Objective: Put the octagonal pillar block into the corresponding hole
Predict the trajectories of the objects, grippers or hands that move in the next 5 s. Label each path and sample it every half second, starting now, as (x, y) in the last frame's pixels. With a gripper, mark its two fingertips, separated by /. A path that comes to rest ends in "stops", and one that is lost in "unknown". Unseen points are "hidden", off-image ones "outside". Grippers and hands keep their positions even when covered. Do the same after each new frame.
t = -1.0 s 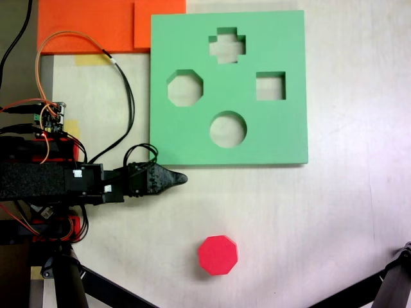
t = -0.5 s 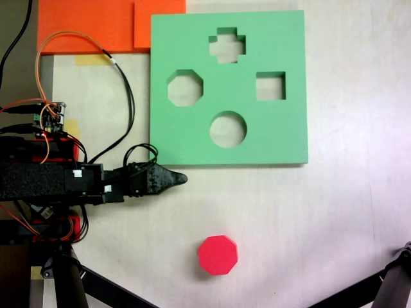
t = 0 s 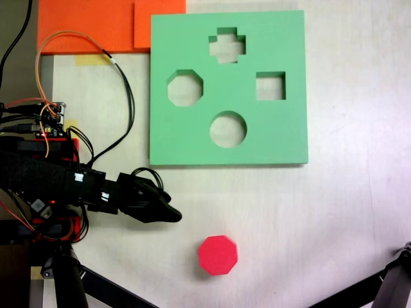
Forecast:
red octagonal pillar block: (218, 255) (218, 255) (218, 255) (218, 255) (218, 255) (218, 256) (217, 256) (218, 249) (225, 201) (197, 117) (175, 89)
black robot gripper: (180, 217)/(170, 199) (161, 237)/(162, 203) (163, 247)/(167, 206) (192, 270)/(199, 225) (218, 285)/(221, 238) (218, 288)/(221, 241) (216, 277)/(220, 240) (216, 267)/(221, 232) (217, 219)/(225, 183) (187, 136)/(198, 100) (167, 108)/(178, 71)

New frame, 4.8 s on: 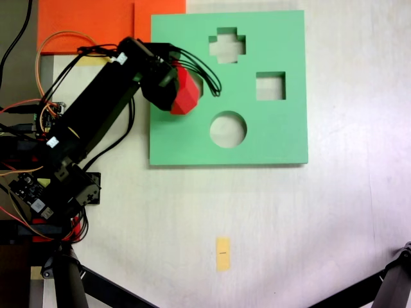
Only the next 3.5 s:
red octagonal pillar block: (176, 90) (173, 87) (178, 82) (181, 81) (182, 82) stops
black robot gripper: (167, 109)/(179, 72) (167, 106)/(176, 69) (172, 100)/(180, 64) (175, 101)/(182, 63) (176, 107)/(183, 63) (178, 112)/(183, 64) (195, 153)/(193, 121) (213, 193)/(203, 177)

